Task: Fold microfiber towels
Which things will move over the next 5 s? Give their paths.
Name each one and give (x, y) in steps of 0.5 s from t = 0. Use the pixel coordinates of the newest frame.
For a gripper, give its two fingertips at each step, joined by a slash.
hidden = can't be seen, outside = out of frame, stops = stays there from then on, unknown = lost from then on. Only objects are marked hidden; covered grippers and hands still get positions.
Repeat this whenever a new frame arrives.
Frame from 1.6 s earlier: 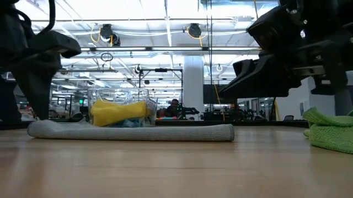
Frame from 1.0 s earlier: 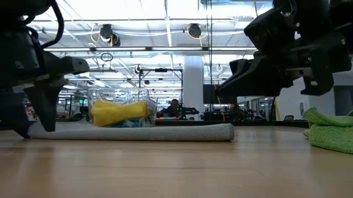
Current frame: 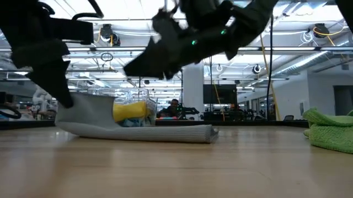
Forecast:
gray microfiber towel: (128, 125) (131, 125) (135, 125) (137, 124) (137, 124) (137, 124) (142, 120) (149, 114) (169, 107) (183, 108) (188, 104)
robot's left gripper: (70, 105)/(70, 105) (78, 100)/(78, 100) (80, 99)/(80, 99) (81, 98)/(81, 98) (80, 99)/(80, 99) (81, 98)/(81, 98) (78, 99)/(78, 99) (81, 93)/(81, 93) (132, 66)/(132, 67) (159, 44)/(159, 44) (148, 68)/(148, 68)
robot's right gripper: (124, 76)/(127, 80) (117, 81)/(116, 79) (106, 89)/(100, 82) (98, 98)/(88, 87) (104, 100)/(94, 89) (97, 116)/(88, 103) (97, 114)/(96, 113) (143, 91)/(143, 91) (190, 83)/(190, 83) (199, 95)/(199, 95) (211, 86)/(211, 86)

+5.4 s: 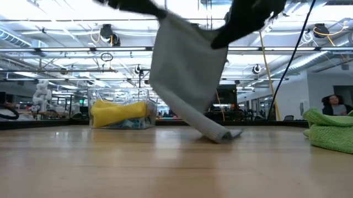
gray microfiber towel: (189, 78) (185, 67) (191, 73) (193, 97) (191, 112) (193, 115) (197, 118) (199, 126) (201, 129) (200, 129) (198, 128)
robot's left gripper: (165, 16)/(165, 16) outside outside (151, 49)/(151, 49) (161, 78)/(161, 78) (157, 81)/(156, 81) (160, 109)/(160, 109) (159, 112)/(158, 110) (170, 91)/(172, 85) (159, 88)/(159, 88) (153, 93)/(152, 95)
robot's right gripper: (212, 54)/(212, 54) (214, 1)/(214, 1) outside (204, 58)/(204, 58) (208, 88)/(208, 88) (209, 104)/(209, 104) (220, 111)/(220, 111) (245, 104)/(237, 113) (242, 110)/(237, 115) (252, 131)/(248, 134) (243, 140)/(242, 143)

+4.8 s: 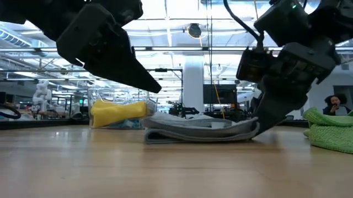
gray microfiber towel: (199, 129) (196, 126) (194, 124) (194, 124) (192, 123) (181, 118) (178, 119) (179, 124) (171, 129) (170, 130) (167, 130)
robot's left gripper: (158, 89)/(158, 89) (149, 97)/(151, 103) (148, 113)/(149, 119) (163, 118)/(161, 124) (168, 122)/(168, 122) (160, 122)/(160, 122) (135, 128)/(136, 128) (128, 125)/(129, 125) (123, 103)/(128, 101) (132, 84)/(136, 82) (125, 121)/(121, 125)
robot's right gripper: (247, 138)/(244, 143) (243, 116)/(243, 116) (241, 101)/(241, 102) (242, 102)/(242, 102) (241, 101)/(241, 101) (232, 83)/(232, 83) (215, 88)/(215, 88) (226, 126)/(226, 126) (241, 121)/(237, 131) (212, 65)/(208, 78) (168, 111)/(168, 111)

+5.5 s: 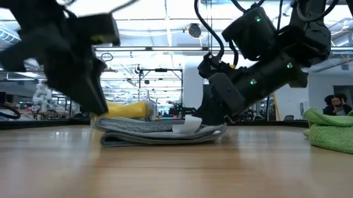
gray microfiber towel: (160, 132) (160, 132) (170, 133) (172, 134) (172, 133) (173, 132) (174, 128) (174, 124) (183, 101) (188, 89) (184, 81)
robot's left gripper: (107, 113)/(103, 115) (136, 99)/(136, 98) (120, 131)/(119, 132) (122, 99)/(125, 97) (117, 133)/(129, 127) (133, 134)/(133, 133) (144, 114)/(144, 114) (145, 113)/(145, 113) (150, 77)/(151, 76) (160, 37)/(169, 25) (177, 47)/(182, 38)
robot's right gripper: (181, 136)/(181, 136) (165, 91)/(165, 91) (166, 146)/(166, 146) (178, 84)/(178, 86) (188, 93)/(187, 96) (186, 98)/(187, 102) (185, 115)/(181, 128) (193, 121)/(190, 127) (196, 82)/(196, 82) (197, 66)/(197, 66) (194, 61)/(194, 61)

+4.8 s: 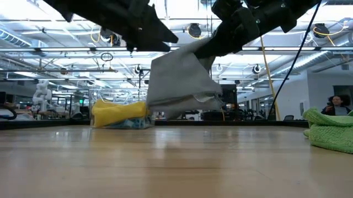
gray microfiber towel: (183, 80) (186, 81) (184, 80) (184, 80) (185, 80) (188, 80) (154, 65) (140, 75) (131, 88) (130, 98) (130, 99)
robot's left gripper: (171, 49)/(178, 40) (184, 61)/(185, 49) (184, 55)/(185, 51) (181, 52)/(187, 41) (192, 58)/(195, 51) (189, 62)/(188, 60) (156, 51)/(156, 51) (140, 50)/(140, 50) (139, 81)/(138, 81) (136, 93)/(136, 93) (137, 95)/(137, 94)
robot's right gripper: (194, 61)/(194, 61) (193, 60)/(193, 60) (193, 60)/(193, 60) (193, 60)/(193, 60) (192, 60)/(192, 60) (193, 61)/(193, 61) (224, 62)/(221, 66) (225, 74)/(221, 75) stops

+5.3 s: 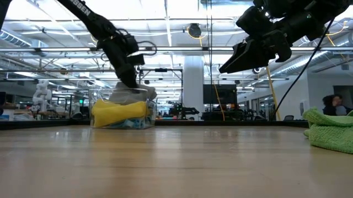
gray microfiber towel: (130, 100) (130, 100) (130, 100) (130, 106) (130, 104) (130, 105) stops
robot's left gripper: (140, 93)/(139, 93) (143, 83)/(143, 84) (143, 91)/(143, 92) (140, 106)/(140, 106) (134, 82)/(134, 82) (125, 103)/(126, 103) (130, 96)/(130, 97) (149, 93)/(149, 93) (147, 106)/(147, 106) (131, 86)/(131, 86) (125, 108)/(126, 108)
robot's right gripper: (224, 76)/(220, 76) (224, 76)/(220, 76) (223, 76)/(219, 76) (219, 70)/(216, 70) (219, 70)/(216, 72) (219, 71)/(216, 72) (218, 68)/(215, 69) stops

